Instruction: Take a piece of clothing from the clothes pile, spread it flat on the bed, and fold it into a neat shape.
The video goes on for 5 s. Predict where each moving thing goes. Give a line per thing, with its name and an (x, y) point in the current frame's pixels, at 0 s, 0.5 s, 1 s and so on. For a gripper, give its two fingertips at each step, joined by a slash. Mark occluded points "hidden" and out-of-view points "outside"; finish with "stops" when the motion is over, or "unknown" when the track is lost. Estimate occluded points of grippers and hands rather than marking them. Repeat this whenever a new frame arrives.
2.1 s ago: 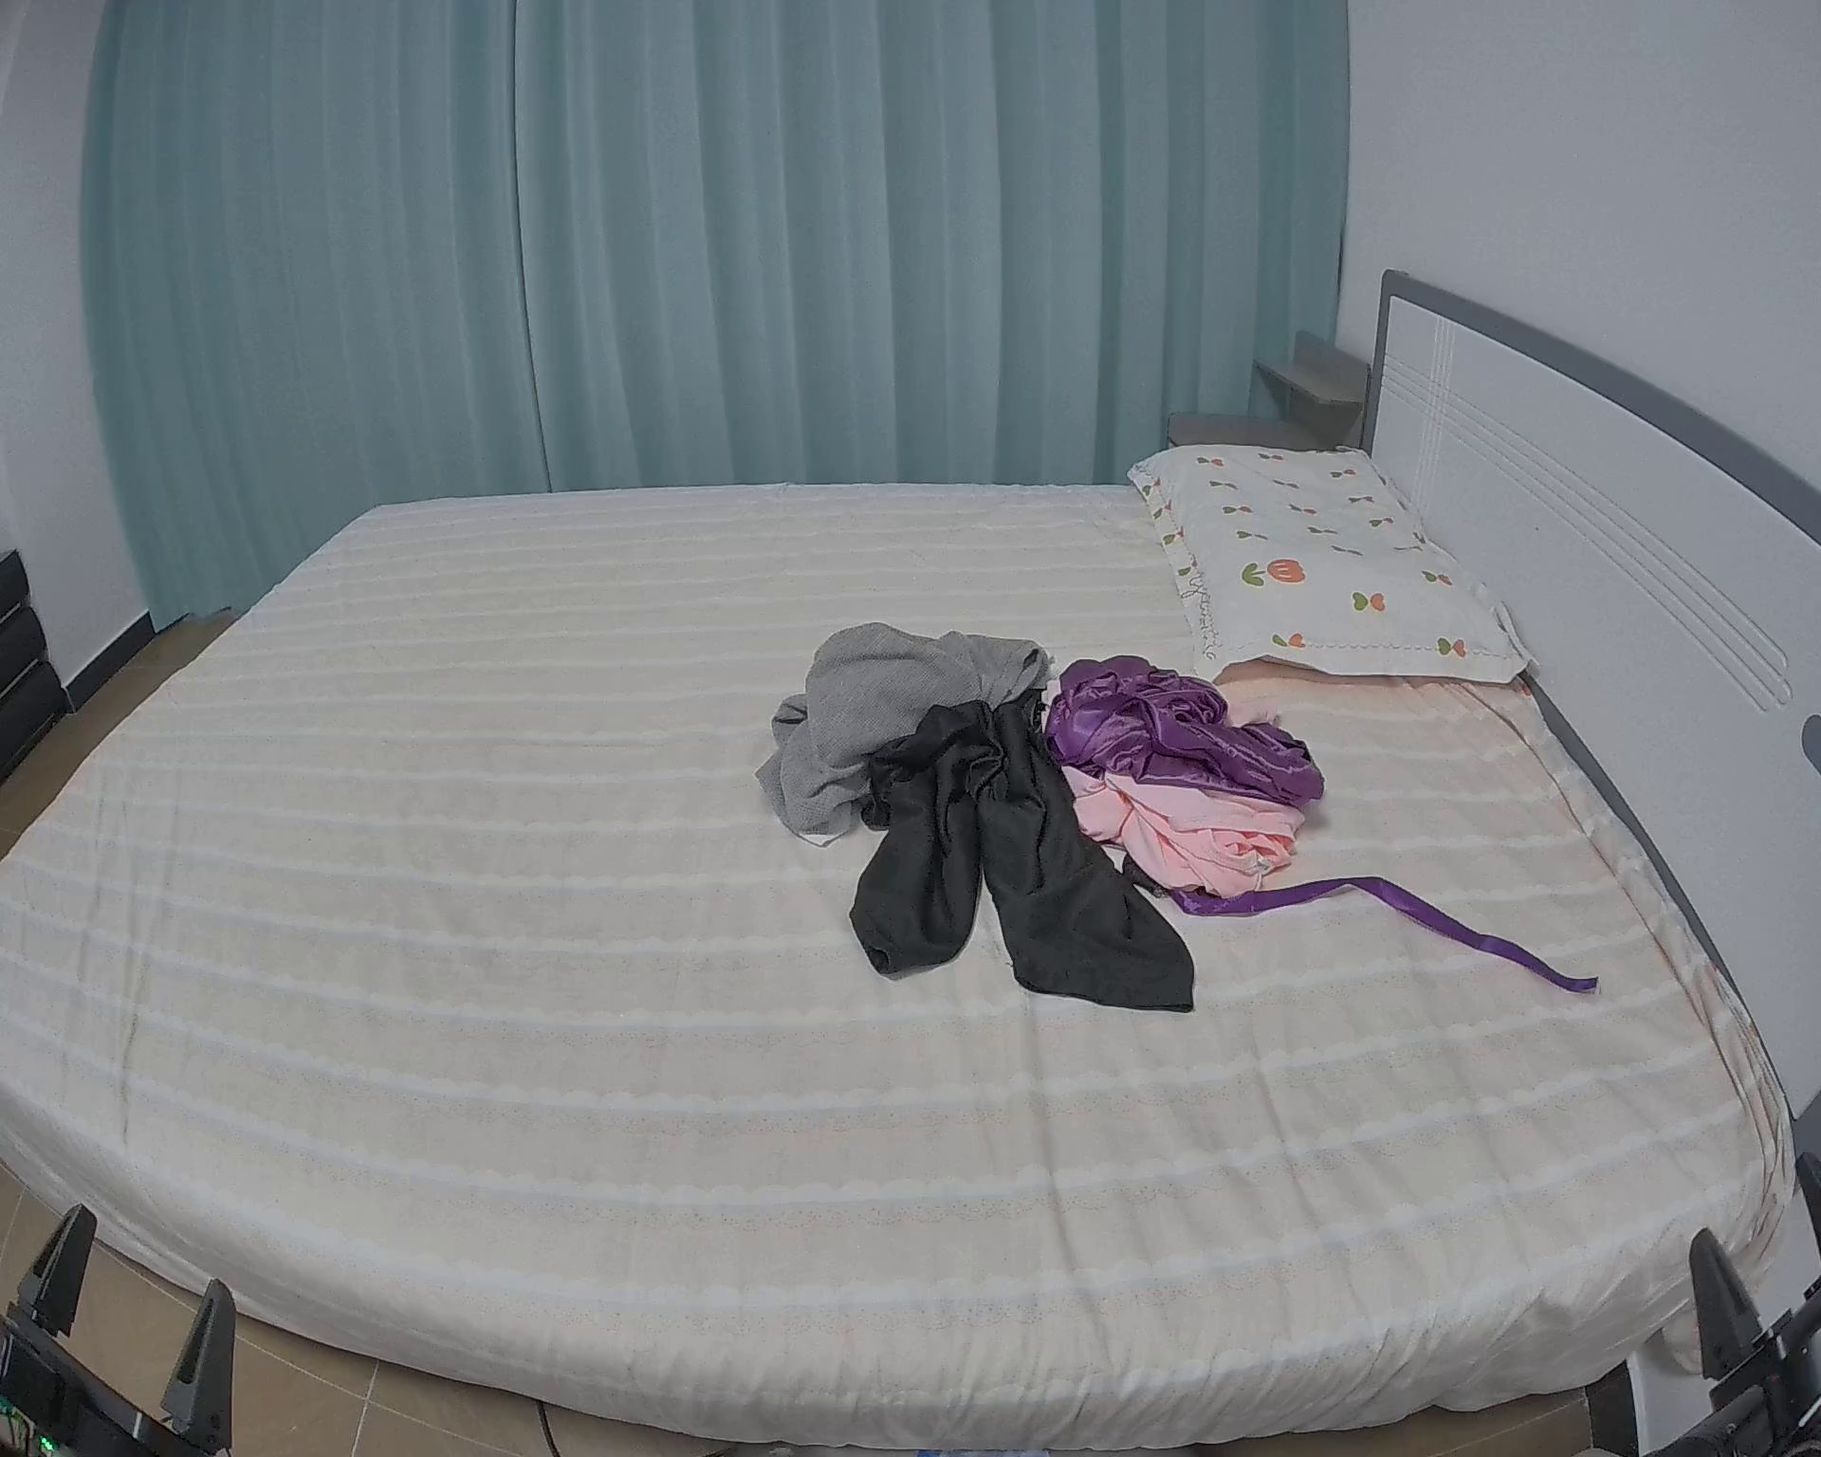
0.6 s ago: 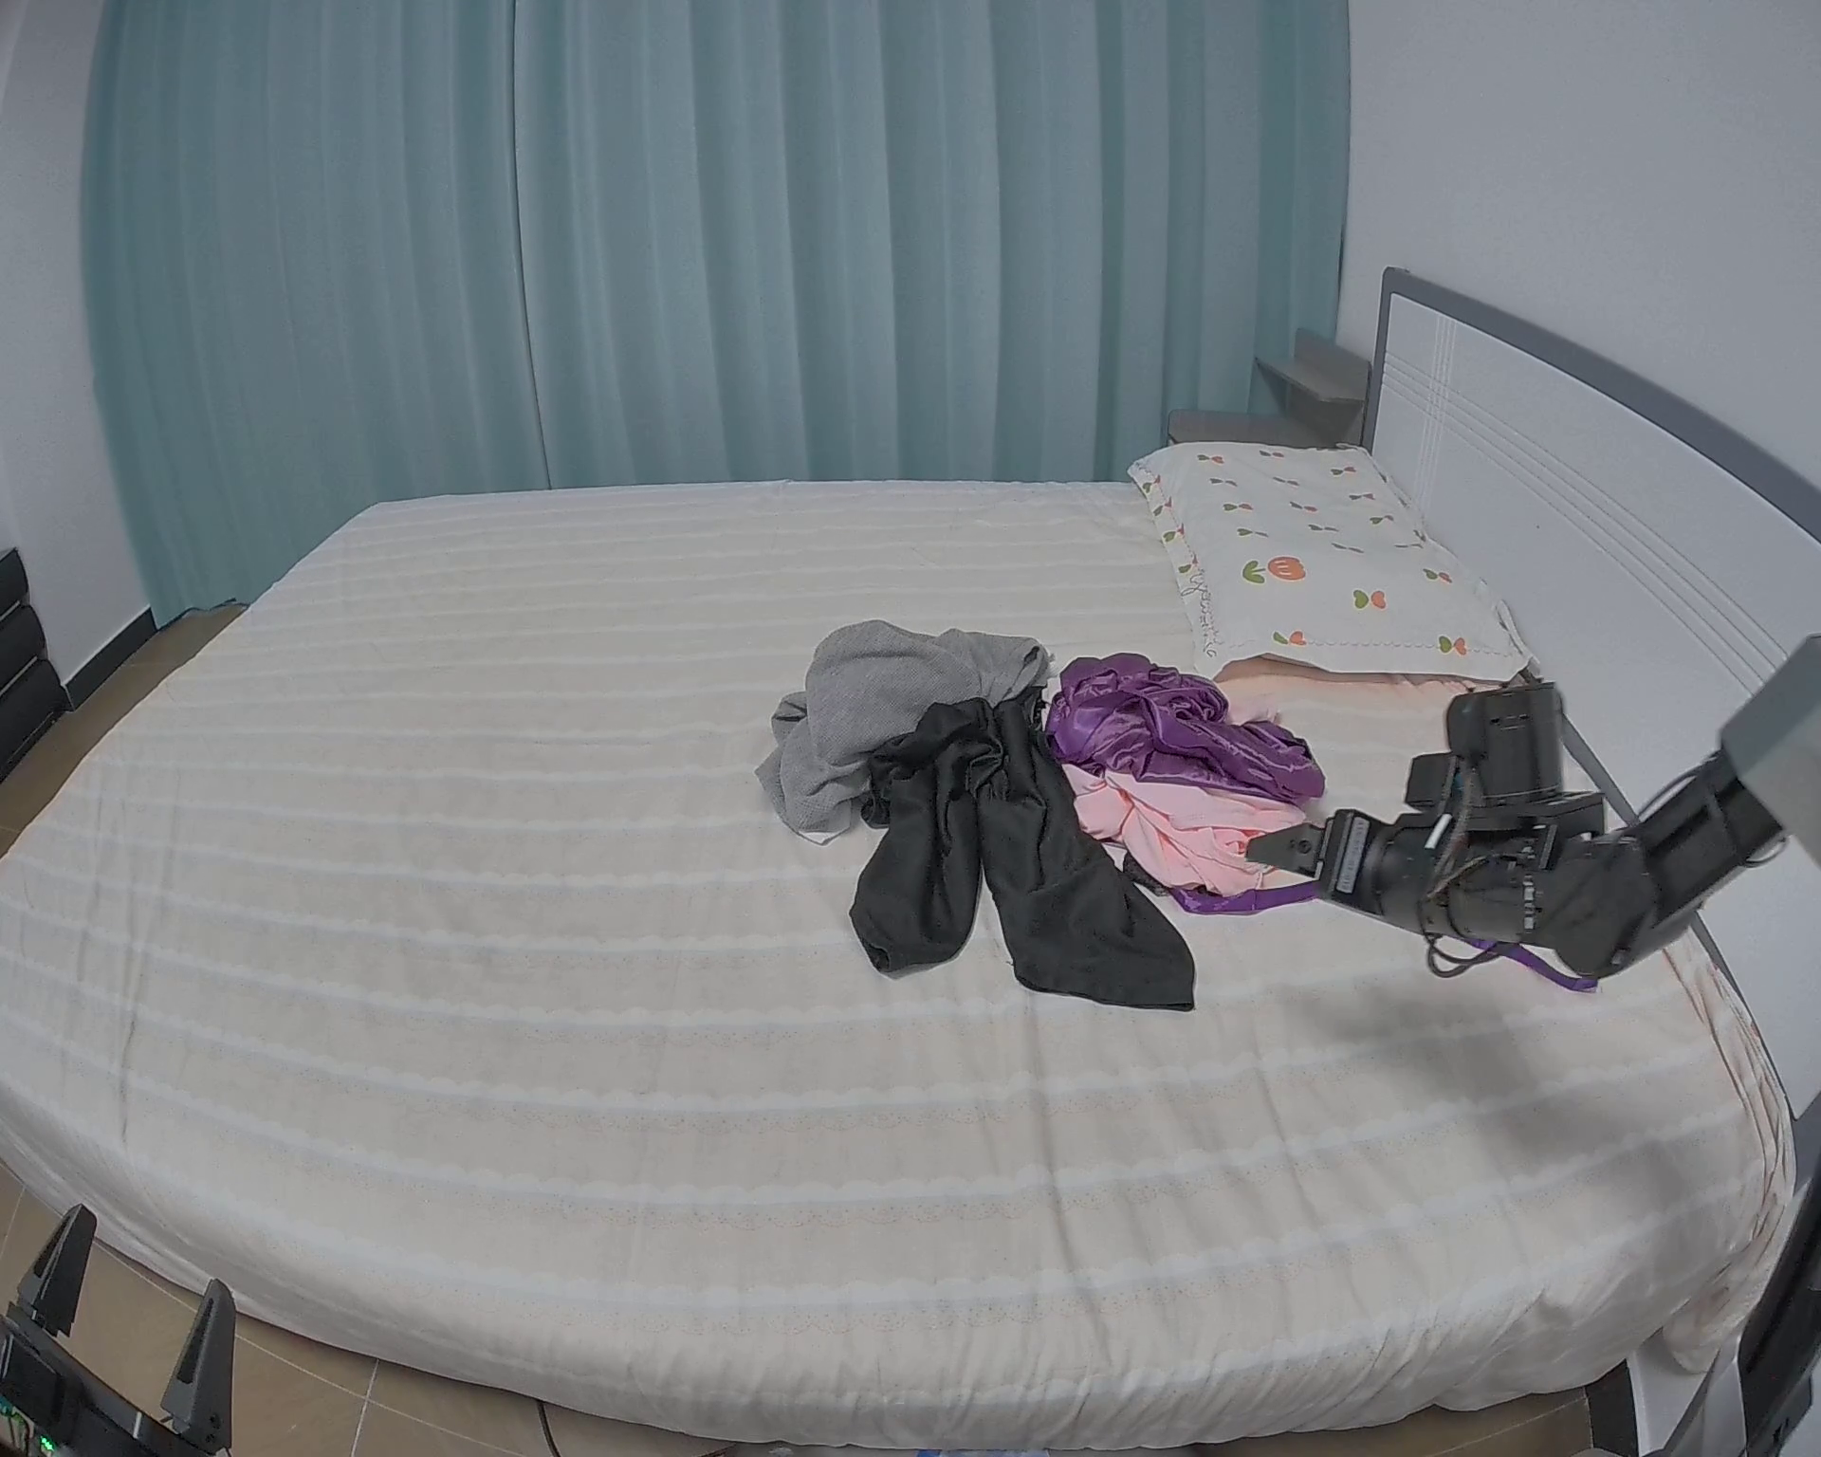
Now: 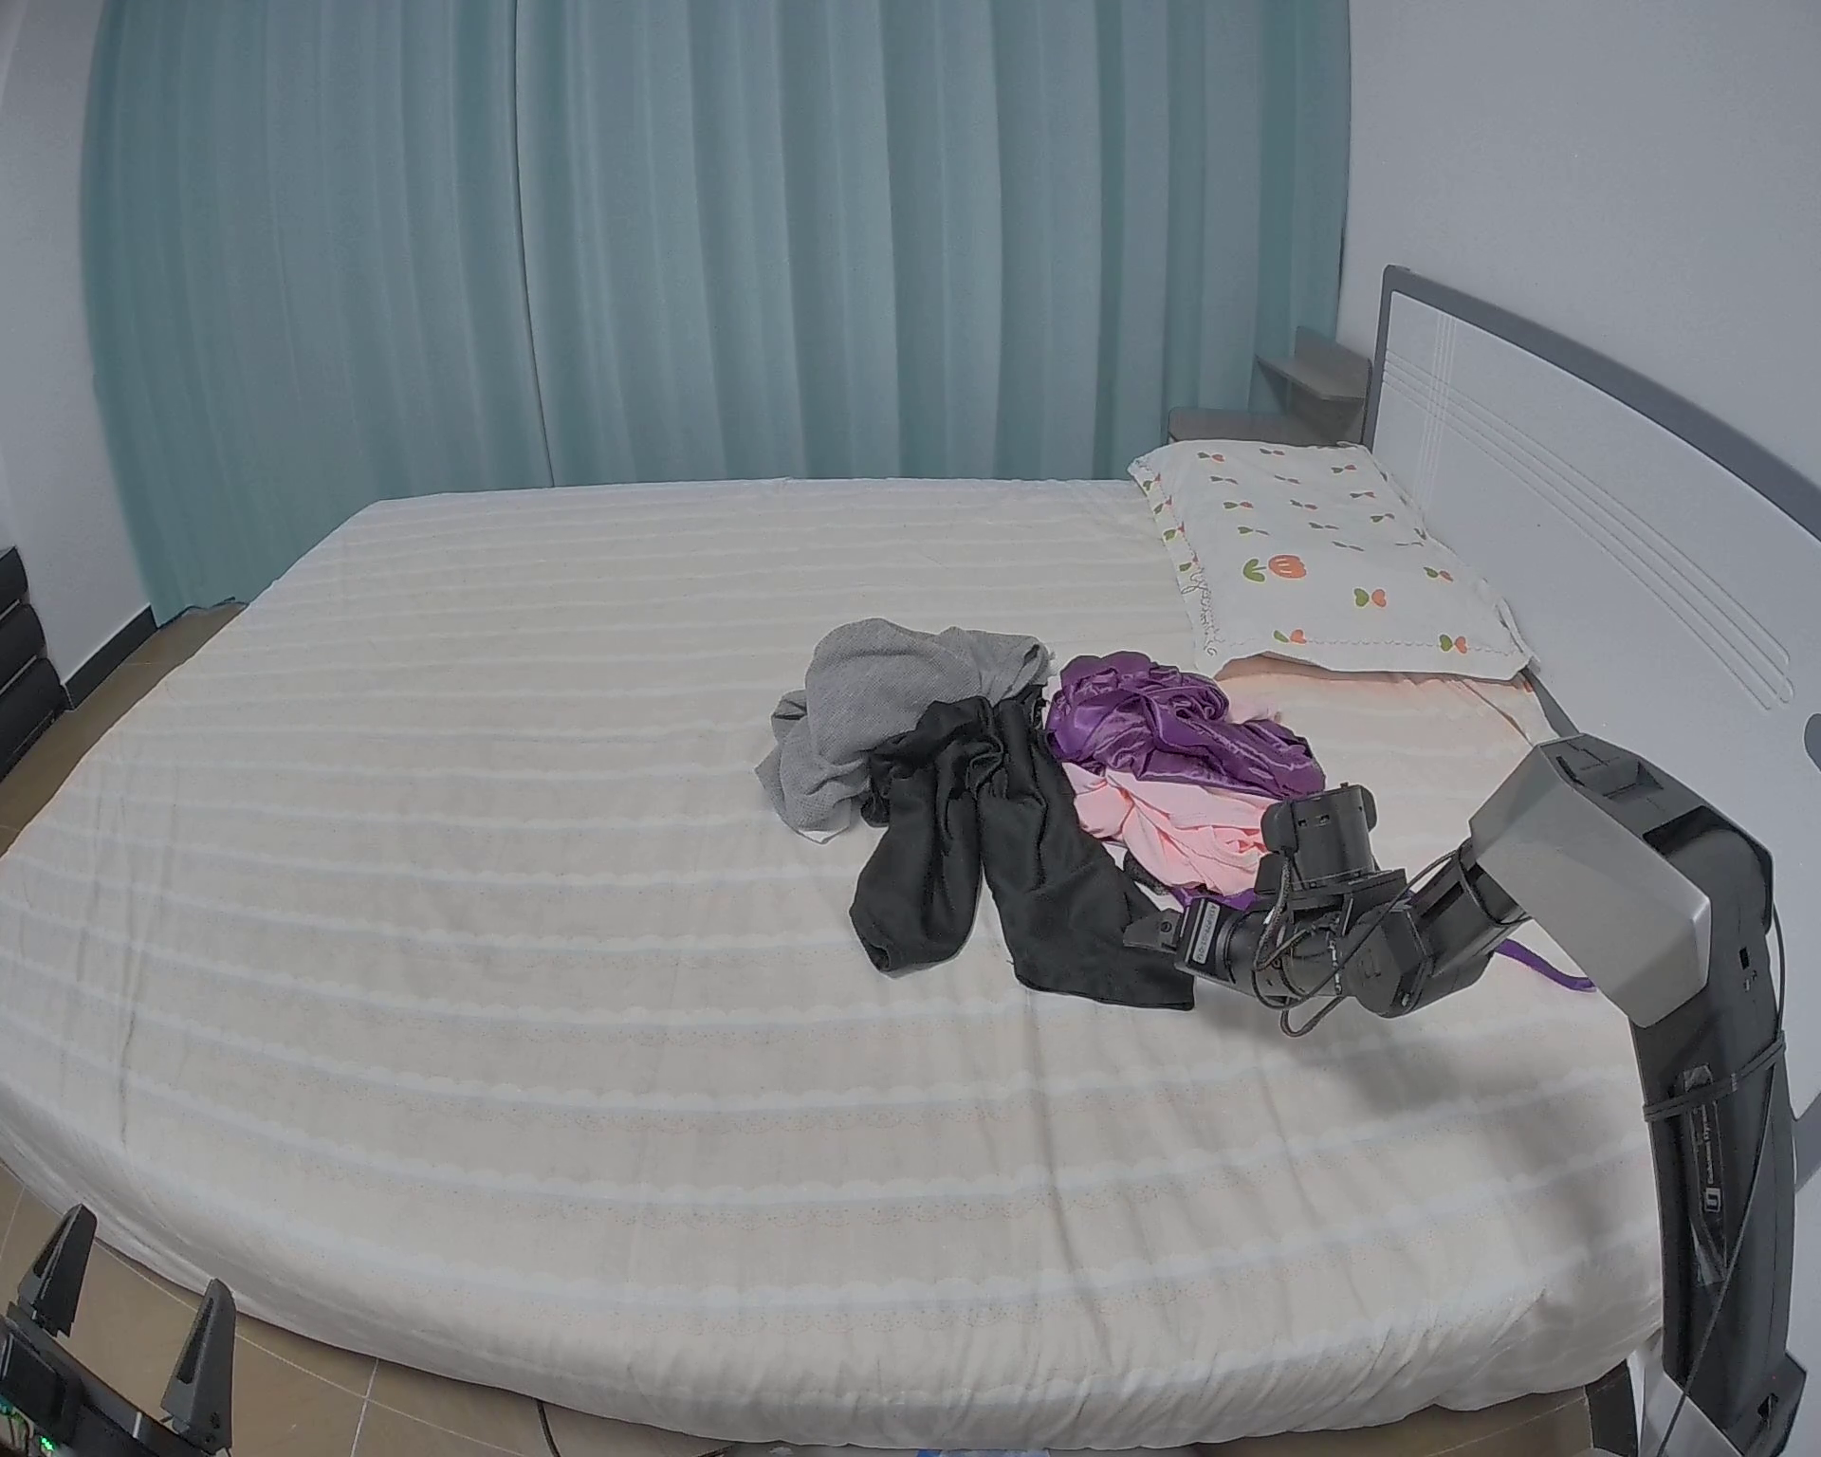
black T-shirt: (1007, 848) (1007, 848) (1002, 847) (1006, 848) (1039, 871) (1103, 872) (1133, 867) (1137, 864) (1138, 864) (1138, 866) (1122, 852)
robot's left gripper: (93, 1214)/(222, 1287) (93, 1214)/(222, 1287) (93, 1214)/(222, 1287) (93, 1214)/(222, 1287) (93, 1213)/(223, 1288) (52, 1097)/(165, 1176) (302, 1026)/(435, 1093) (632, 1056)/(781, 1102) (866, 1073)/(1003, 1108) (949, 1027)/(1007, 1032) (881, 957)/(890, 956)
robot's right gripper: (1133, 938)/(1225, 974) (1091, 944)/(1183, 978) (1103, 968)/(1114, 972) (1117, 943)/(1123, 947) (1174, 809)/(1179, 815) (1245, 628)/(1248, 637) (1297, 516)/(1298, 526) (1319, 470)/(1320, 480) (1315, 445)/(1315, 457) (1306, 444)/(1306, 455) (1320, 462)/(1323, 471)

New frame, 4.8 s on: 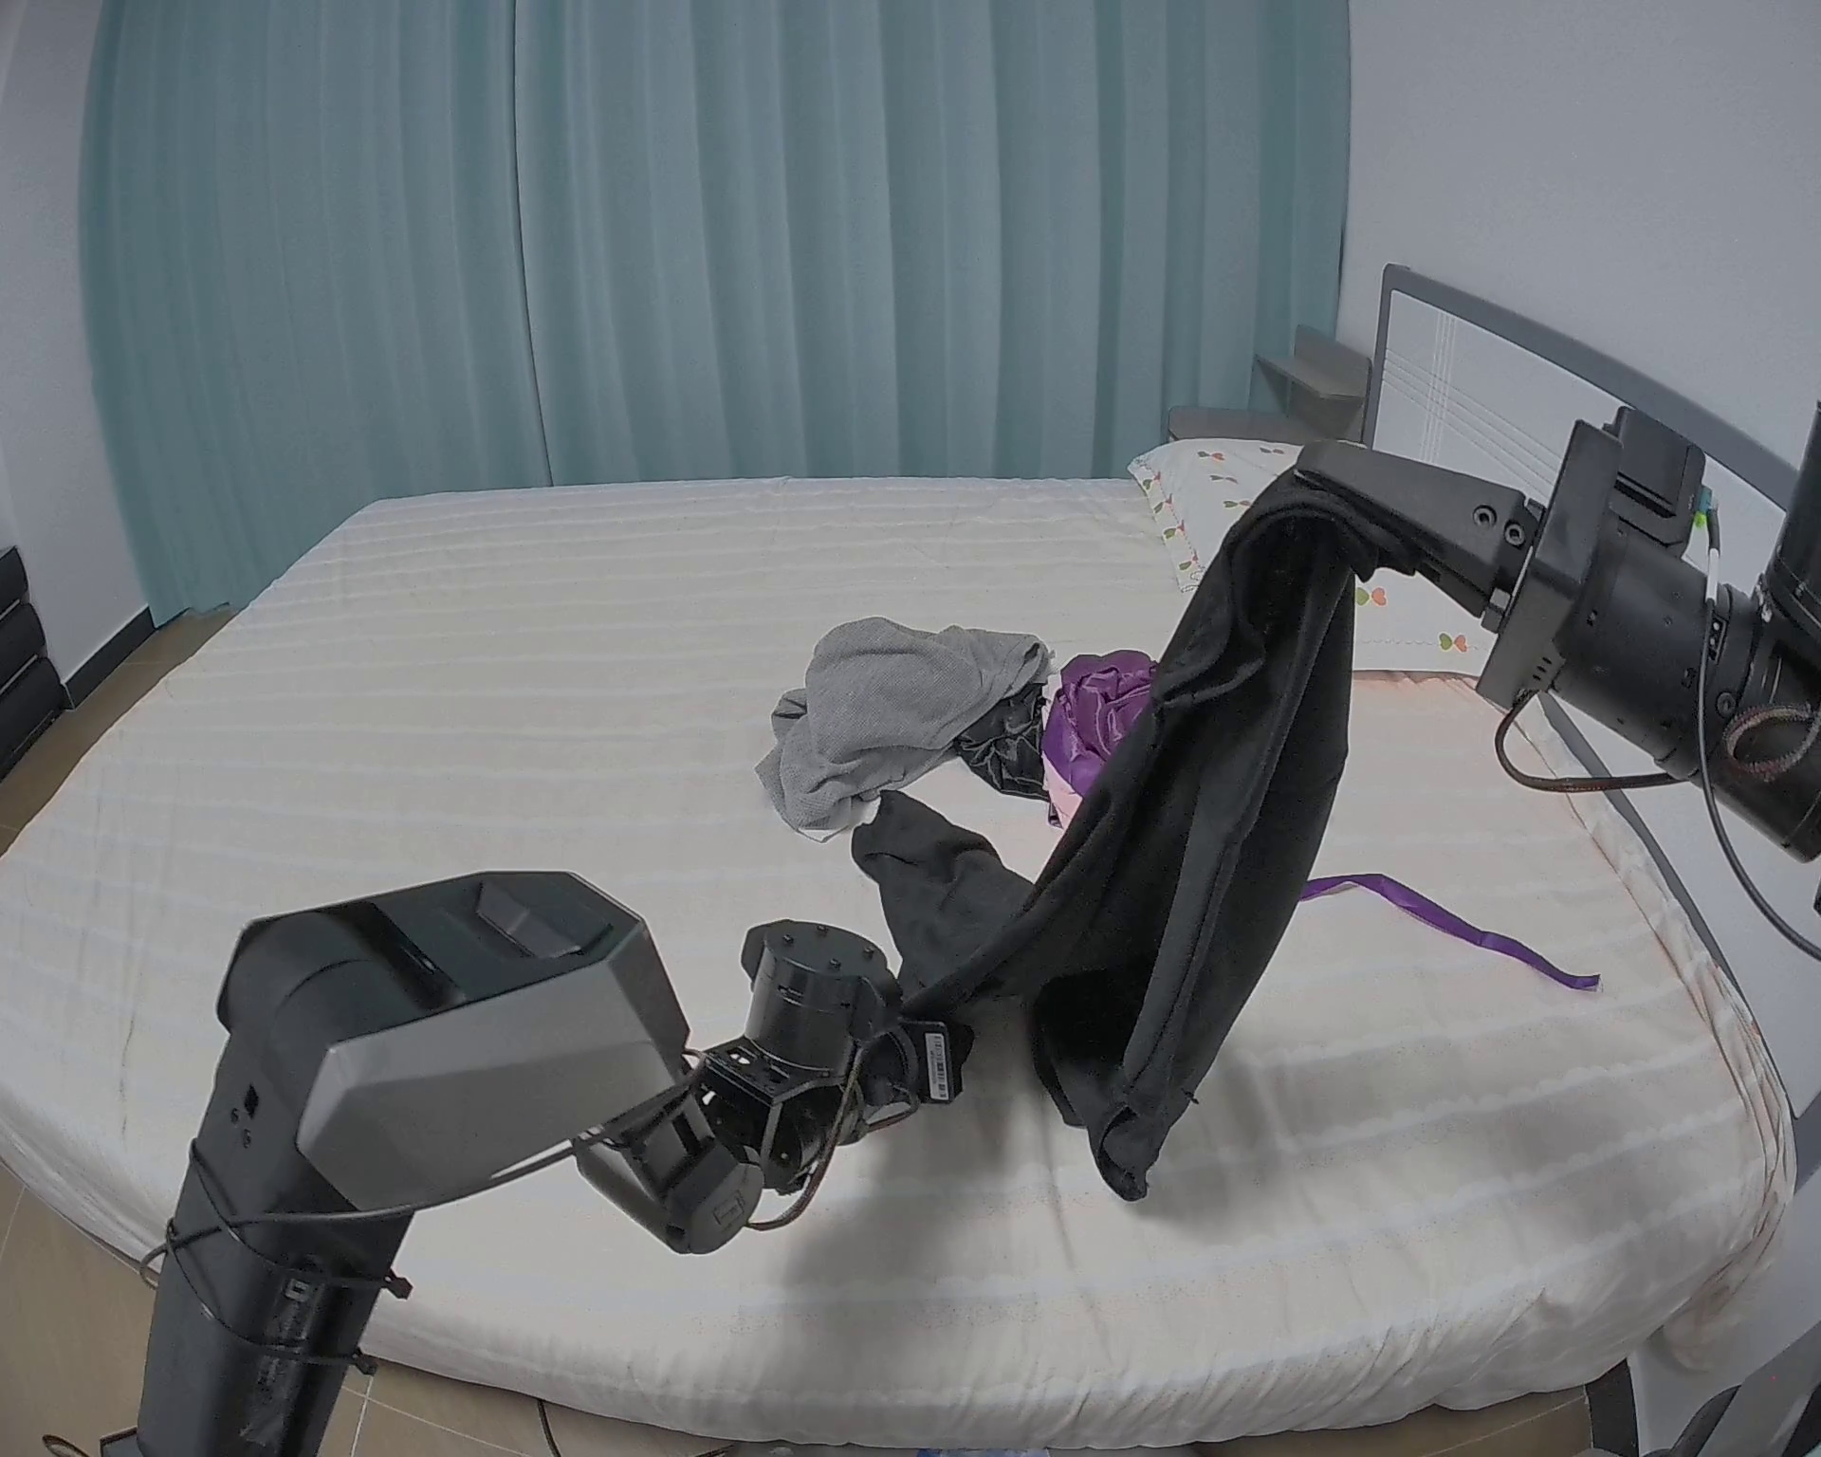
black T-shirt: (1138, 868) (1098, 828) (1059, 788) (1019, 962) (1010, 976) (1010, 954) (1014, 939) (1028, 933) (1049, 939) (1064, 953) (1066, 968)
robot's left gripper: (919, 1015)/(928, 1015) (792, 782)/(801, 779) (680, 649)/(688, 644) (709, 867)/(717, 861) (712, 950)/(719, 944) (706, 948)/(713, 942) (683, 924)/(690, 917) (652, 885)/(659, 878) (637, 864)/(644, 857) stops
robot's right gripper: (1310, 461)/(1311, 471) (1379, 315)/(1383, 323) (1356, 447)/(1360, 454) (1265, 748)/(1269, 754) (1260, 802)/(1264, 808) (1273, 799)/(1278, 805) (1270, 777)/(1276, 782) (1266, 738)/(1273, 743) (1265, 697)/(1271, 702) stops

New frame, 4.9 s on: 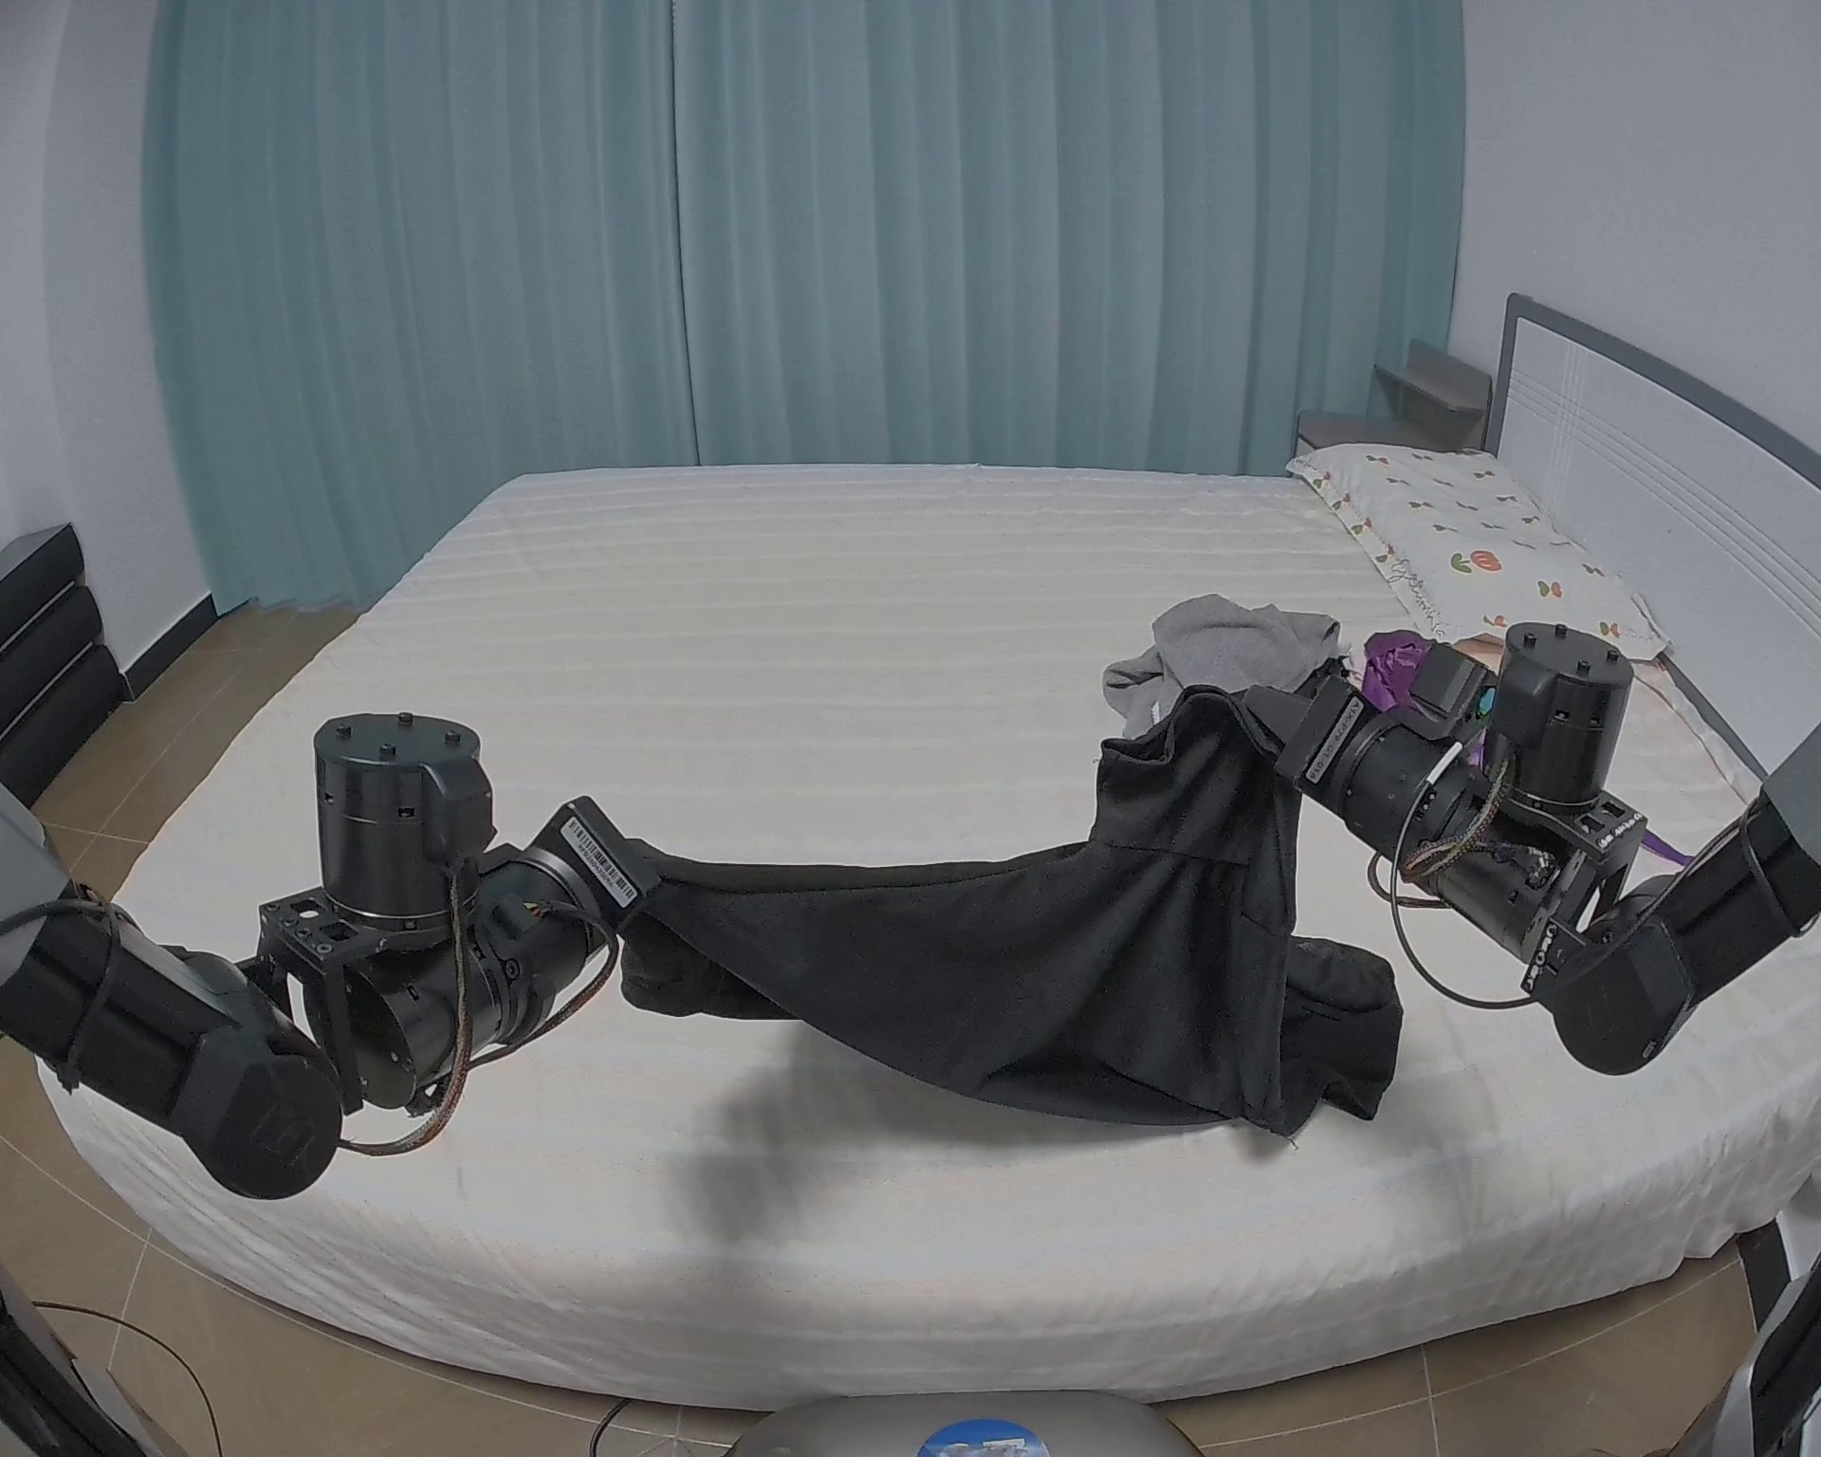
black T-shirt: (1064, 962) (1073, 990) (1048, 917) (1023, 843) (1013, 838) (1010, 913) (996, 978) (976, 1018) (957, 1059) (953, 1071) (953, 1075)
robot's left gripper: (636, 867)/(643, 860) (631, 898)/(637, 891) (592, 933)/(599, 926) (472, 841)/(479, 834) (492, 640)/(500, 631) (610, 667)/(618, 659) (656, 779)/(662, 773) (658, 857)/(675, 840) (629, 867)/(698, 779) (624, 889)/(692, 801) (601, 863)/(684, 792)
robot's right gripper: (1253, 702)/(1259, 707) (1274, 744)/(1280, 748) (1350, 784)/(1355, 790) (1549, 628)/(1552, 636) (1581, 355)/(1584, 365) (1418, 420)/(1424, 427) (1288, 568)/(1294, 573) (1198, 681)/(1227, 701) (1158, 677)/(1234, 738) (1157, 767)/(1234, 825) (1162, 813)/(1242, 870)

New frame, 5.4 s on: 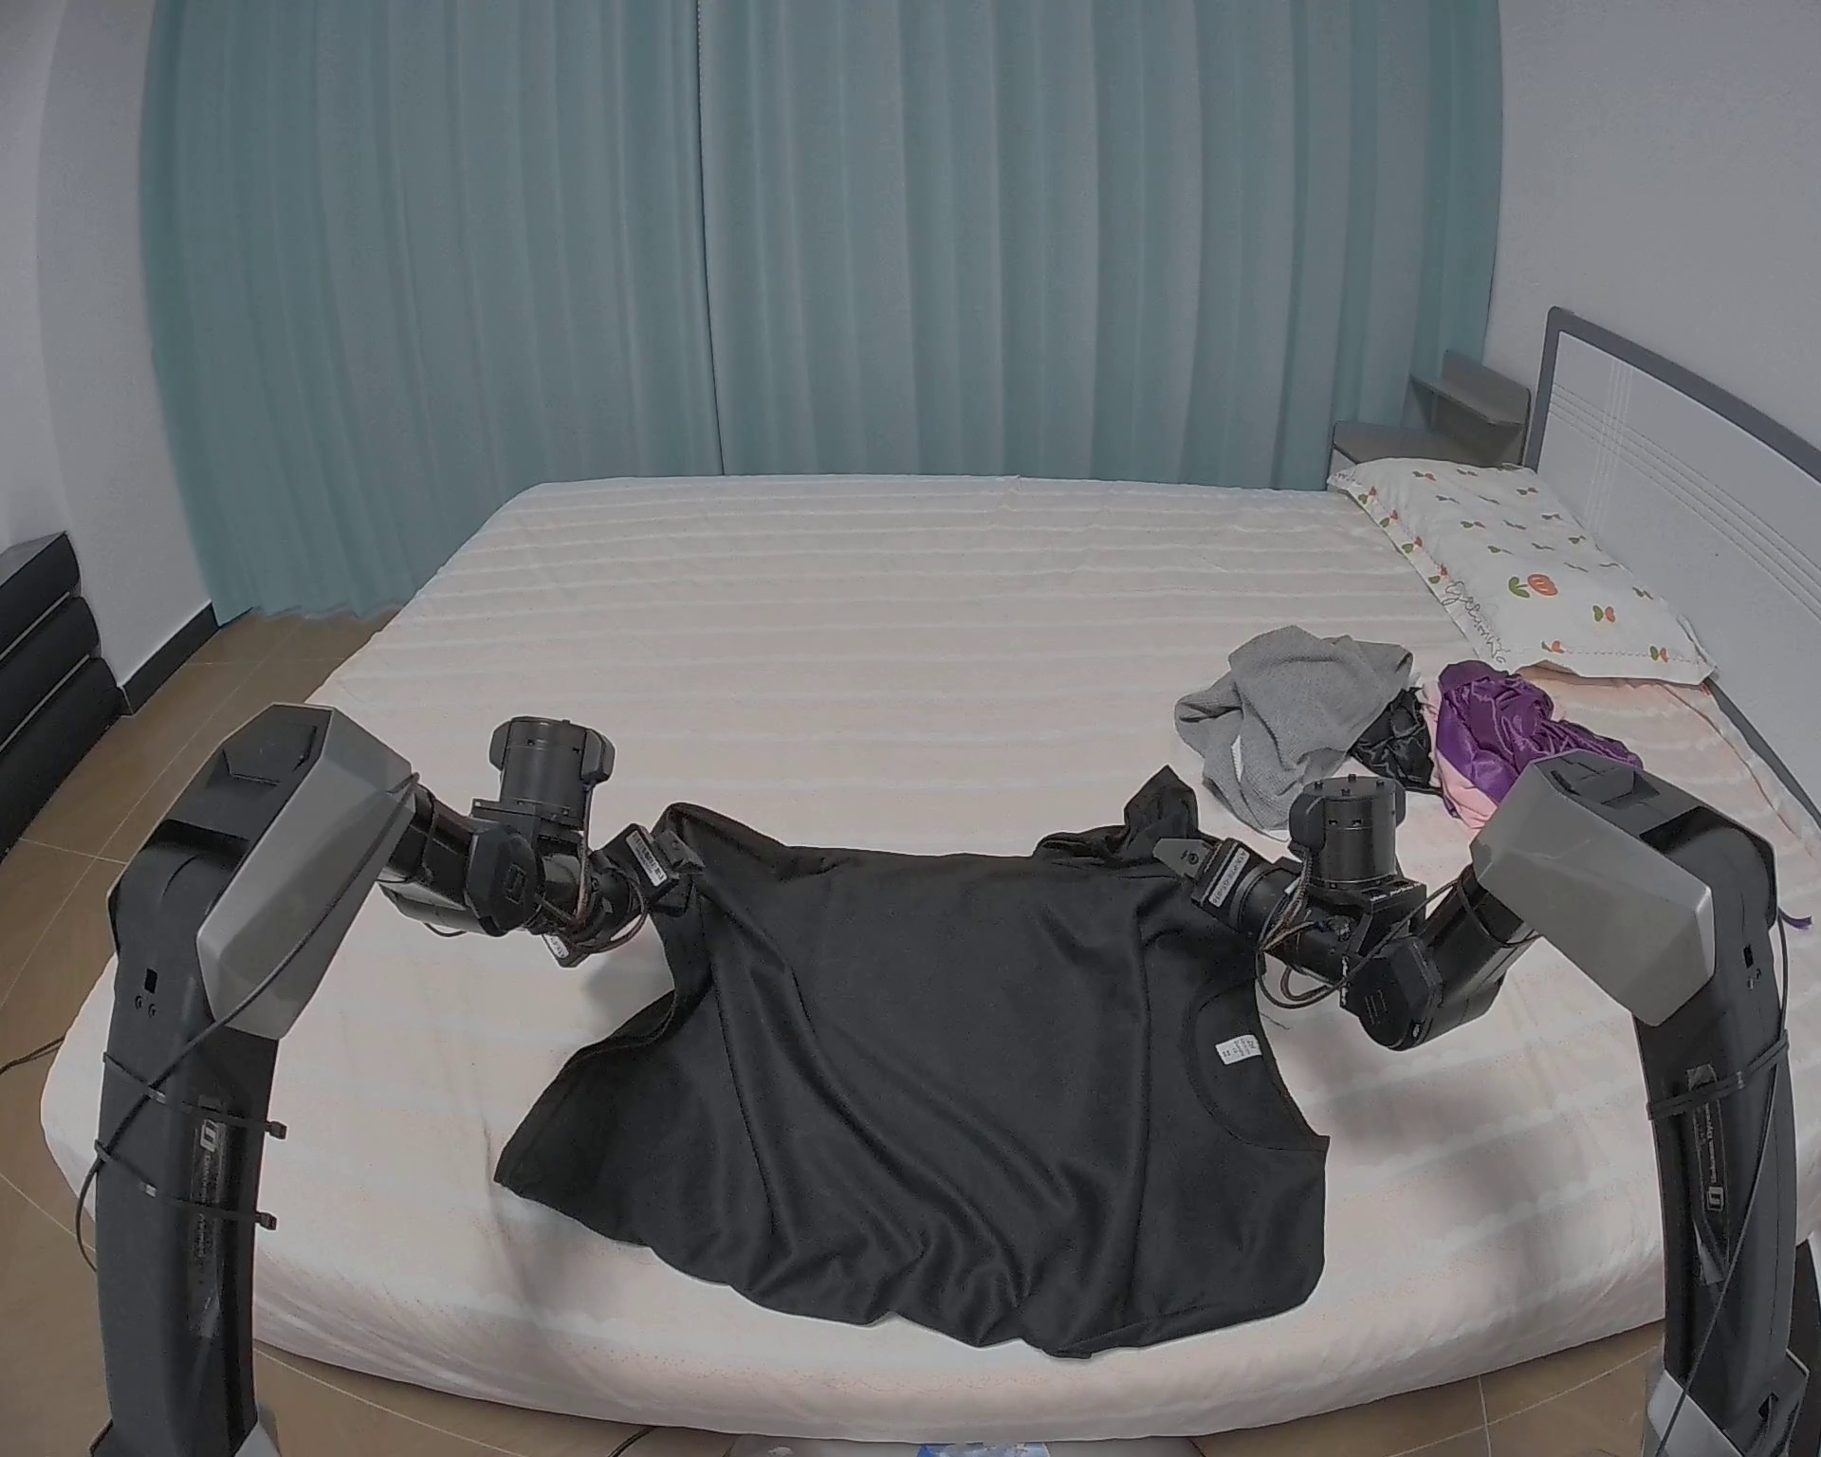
black T-shirt: (953, 1078) (951, 1071) (949, 1064) (946, 1049) (939, 999) (939, 999) (936, 999) (934, 999) (926, 985) (916, 968) (907, 951)
robot's left gripper: (607, 939)/(693, 870) (583, 957)/(659, 869) (539, 1073)/(621, 981) (521, 1141)/(607, 1049) (508, 1126)/(594, 1043) (530, 1104)/(619, 1031) (564, 1083)/(570, 1079) (531, 1089)/(537, 1084) (524, 1091)/(529, 1086) (520, 1087)/(525, 1083) (502, 1053)/(507, 1048)
robot's right gripper: (1165, 852)/(1246, 907) (1188, 875)/(1269, 931) (1249, 988)/(1333, 1040) (1290, 1068)/(1369, 1118) (1286, 1080)/(1363, 1131) (1276, 1088)/(1354, 1137) (1252, 1110)/(1333, 1155) (1218, 1114)/(1307, 1156) (1251, 1064)/(1257, 1067) (1243, 938)/(1248, 941) (1193, 849)/(1223, 870)

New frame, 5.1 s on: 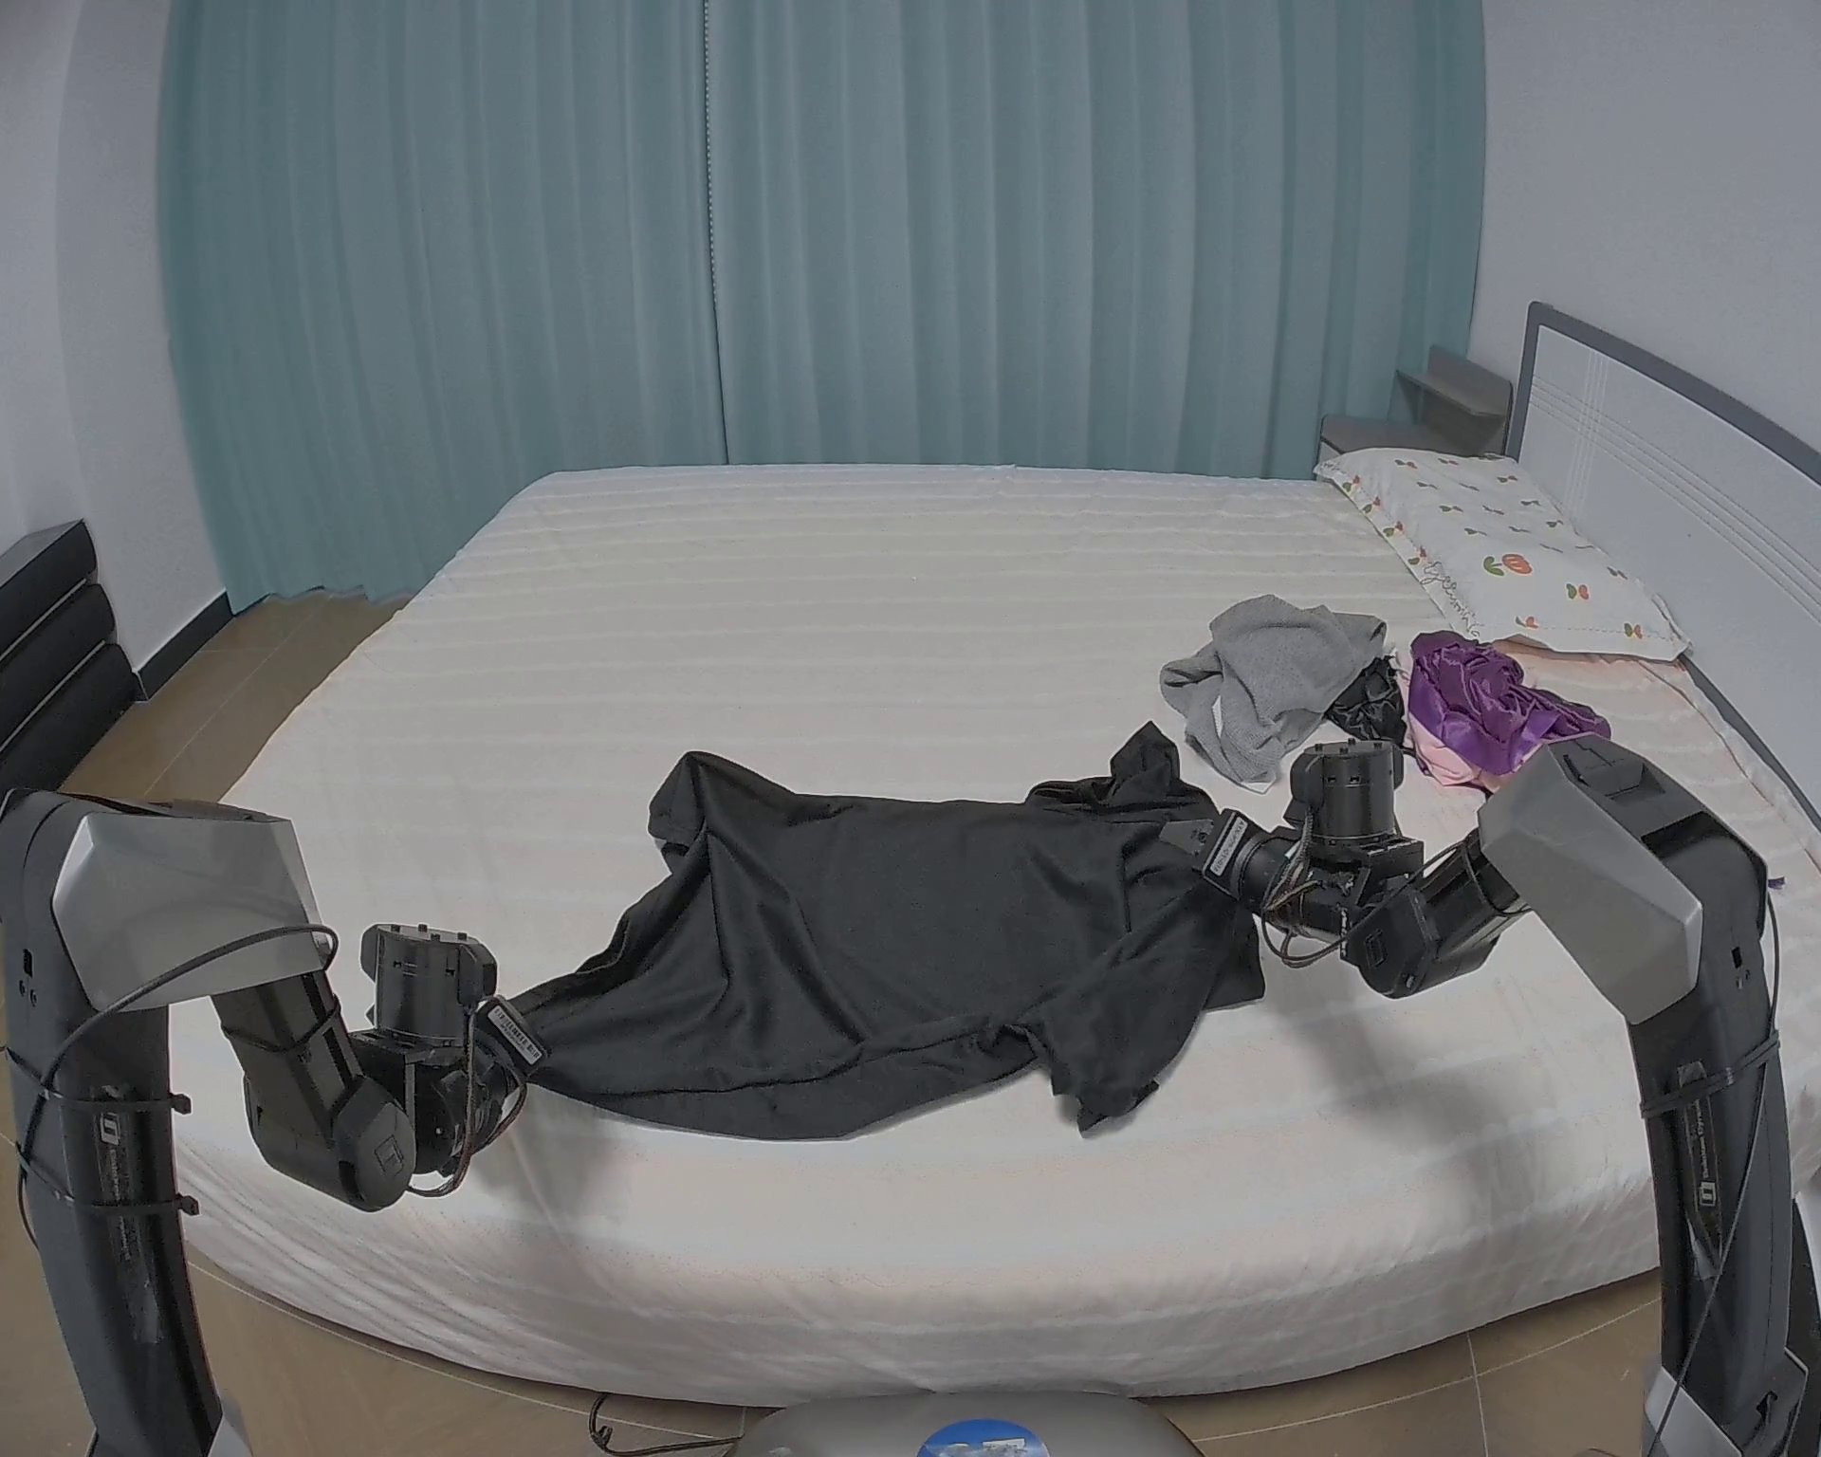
black T-shirt: (905, 948) (905, 948) (905, 948) (903, 950) (900, 953) (914, 982) (930, 1034) (931, 1064) stops
robot's left gripper: (499, 1055)/(504, 1050) (493, 1064)/(498, 1059) (489, 1069)/(494, 1065) (488, 1070)/(493, 1065) (486, 1081)/(491, 1076) (472, 1118)/(478, 1115) (482, 1216)/(490, 1215) (464, 1244)/(532, 1234) (437, 1214)/(560, 1188) (439, 1191)/(559, 1155) (433, 1187)/(551, 1149)
robot's right gripper: (1172, 837)/(1231, 878) (1173, 870)/(1252, 925) (1141, 986)/(1229, 1030) (1096, 1012)/(1183, 1050) (1152, 1037)/(1158, 1039) (1295, 1068)/(1299, 1070) (1384, 1197)/(1389, 1198) (1329, 1243)/(1402, 1244) (1288, 1170)/(1382, 1184) (1305, 1166)/(1331, 1170) (1359, 1174)/(1364, 1175)

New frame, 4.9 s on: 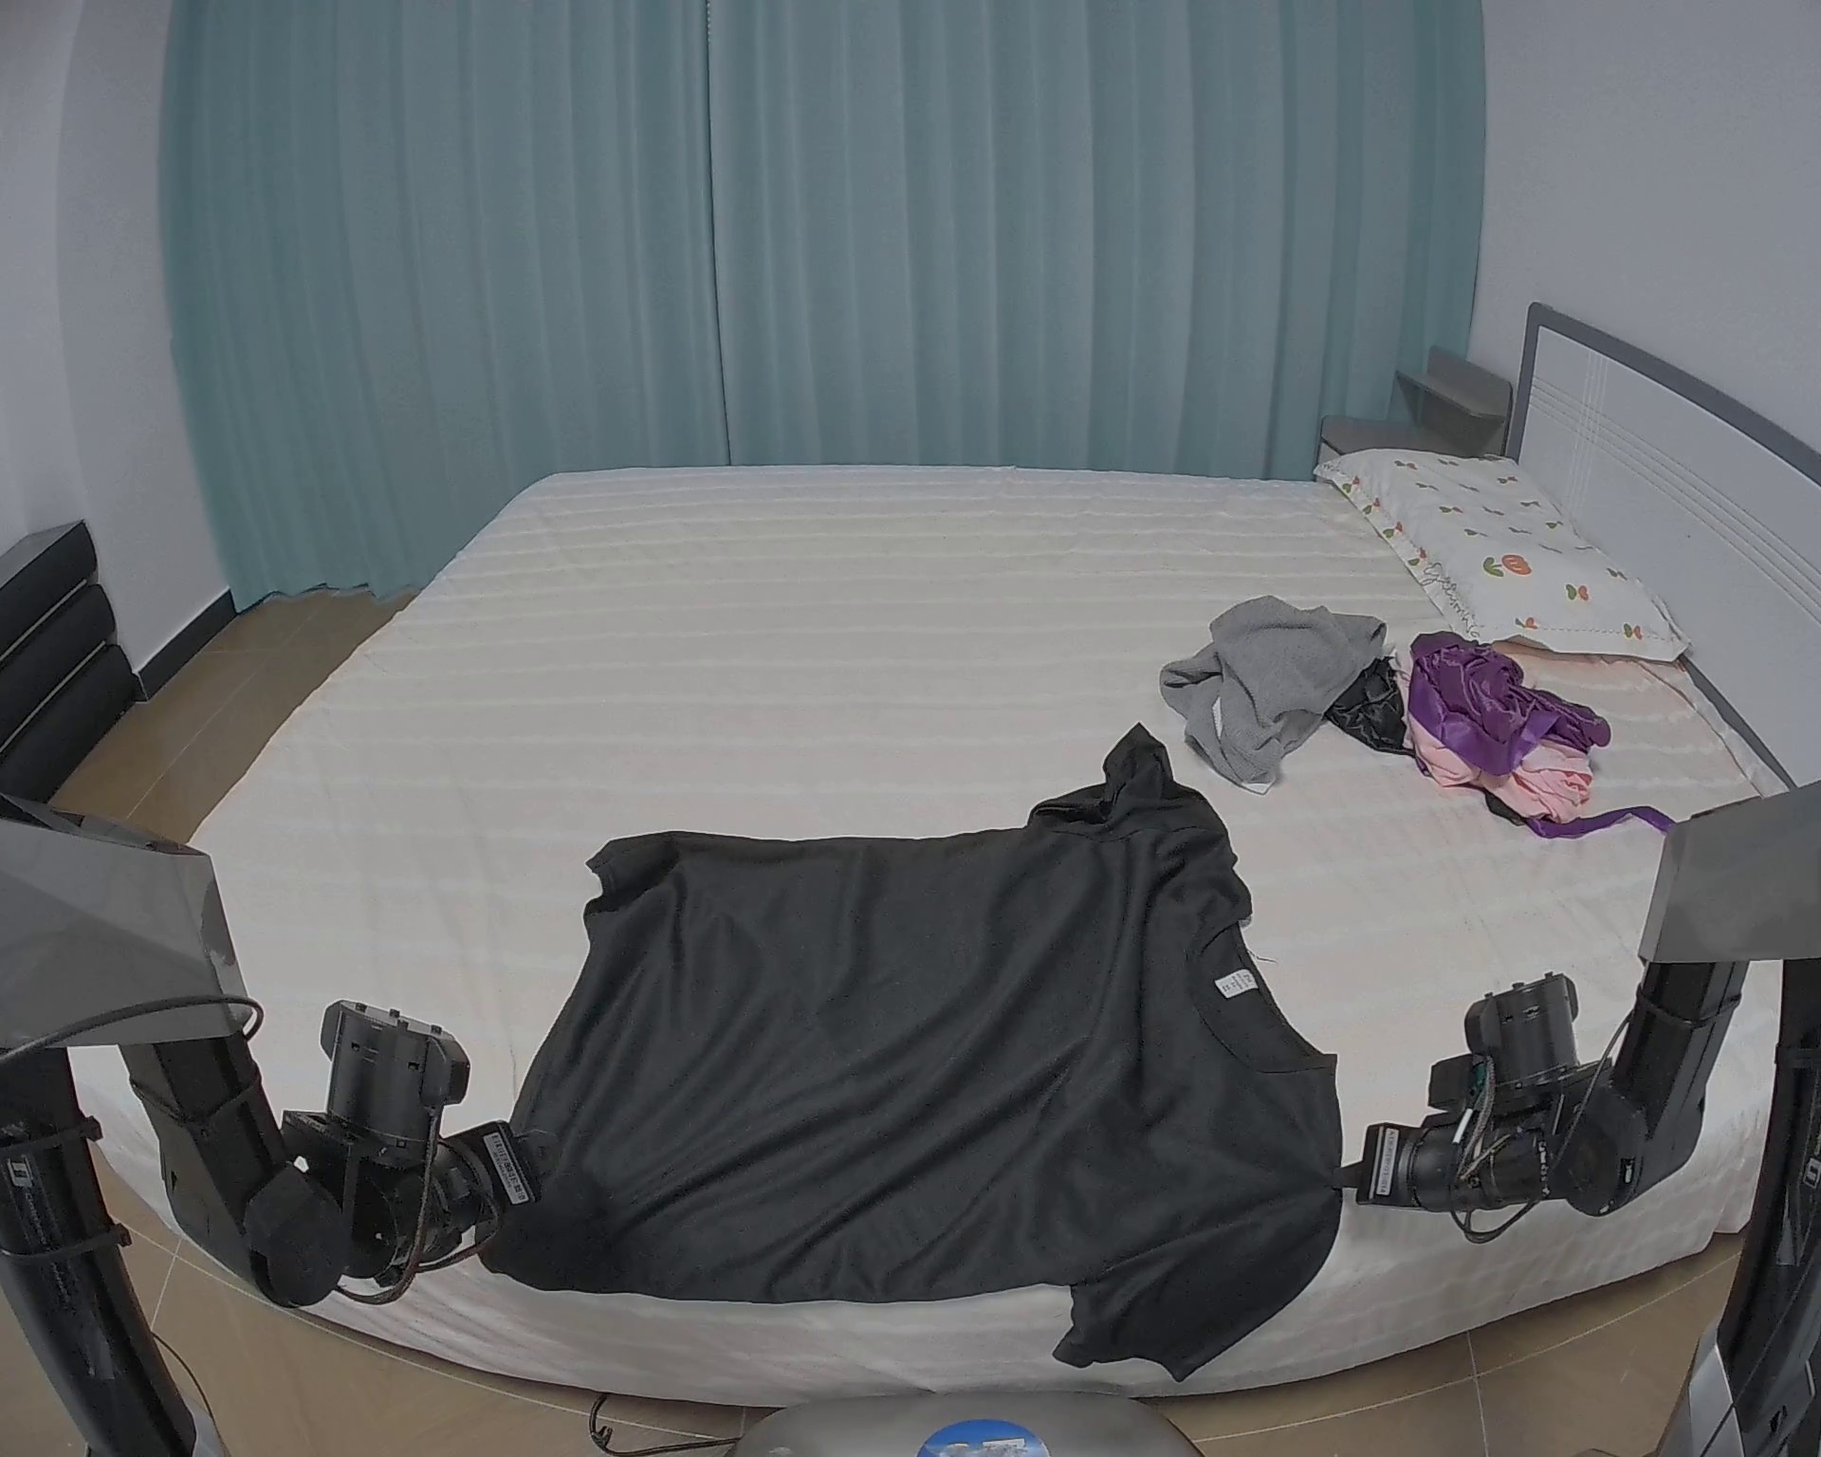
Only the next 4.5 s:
black T-shirt: (928, 1067) (947, 1072) (955, 1073) (956, 1073) (956, 1073) (986, 1080) (995, 1125) (996, 1154) stops
robot's left gripper: (434, 1187)/(551, 1149) (436, 1189)/(553, 1151) (436, 1189)/(554, 1151) (449, 1184)/(564, 1140) (465, 1163)/(571, 1104) (461, 1155)/(564, 1093) (470, 1141)/(566, 1068) (489, 1111)/(578, 1029) (549, 993)/(632, 912) (603, 933)/(646, 897)
robot's right gripper: (1339, 1179)/(1344, 1180) (1397, 1182)/(1402, 1183) (1418, 1221)/(1424, 1221) (1370, 1186)/(1459, 1189) (1350, 1116)/(1435, 1145) (1349, 1114)/(1434, 1143) (1347, 1105)/(1432, 1135) (1345, 1084)/(1425, 1127) (1344, 1080)/(1424, 1123) (1338, 1065)/(1417, 1108)

